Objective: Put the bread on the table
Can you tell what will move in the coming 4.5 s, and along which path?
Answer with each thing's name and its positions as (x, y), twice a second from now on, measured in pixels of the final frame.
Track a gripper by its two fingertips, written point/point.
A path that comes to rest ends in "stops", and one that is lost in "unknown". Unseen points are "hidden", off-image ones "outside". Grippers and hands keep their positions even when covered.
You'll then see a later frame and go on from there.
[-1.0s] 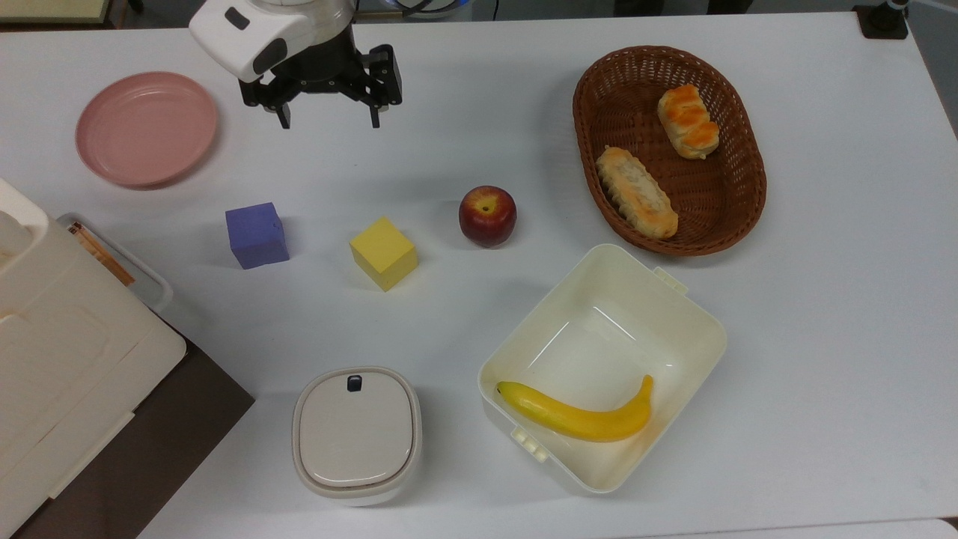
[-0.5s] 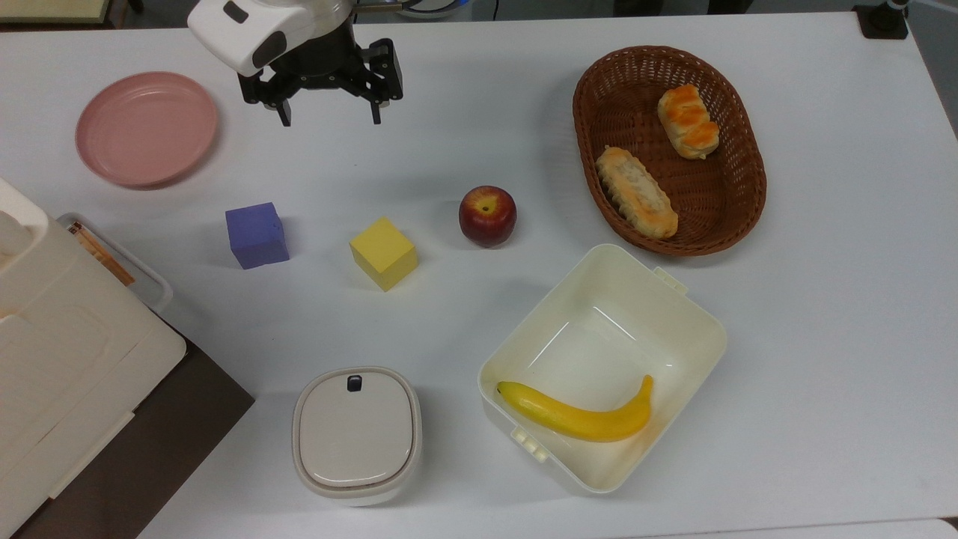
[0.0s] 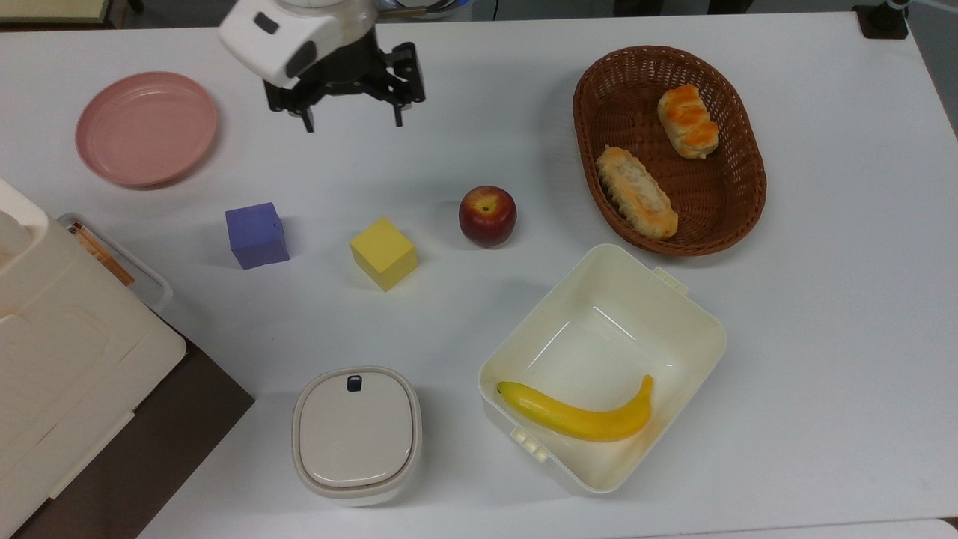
short golden glazed bread roll: (689, 121) (689, 121) (689, 121) (689, 121) (689, 121) (687, 123) (679, 124) (664, 108) (564, 124) (445, 141)
gripper: (315, 124)/(396, 119) (421, 131)/(497, 114) (551, 108)/(615, 77) (628, 97)/(684, 67) (658, 116)/(710, 91) (661, 135)/(709, 112) (673, 133)/(686, 127) (665, 113)/(671, 110) (566, 112)/(574, 110) (434, 134)/(443, 133)

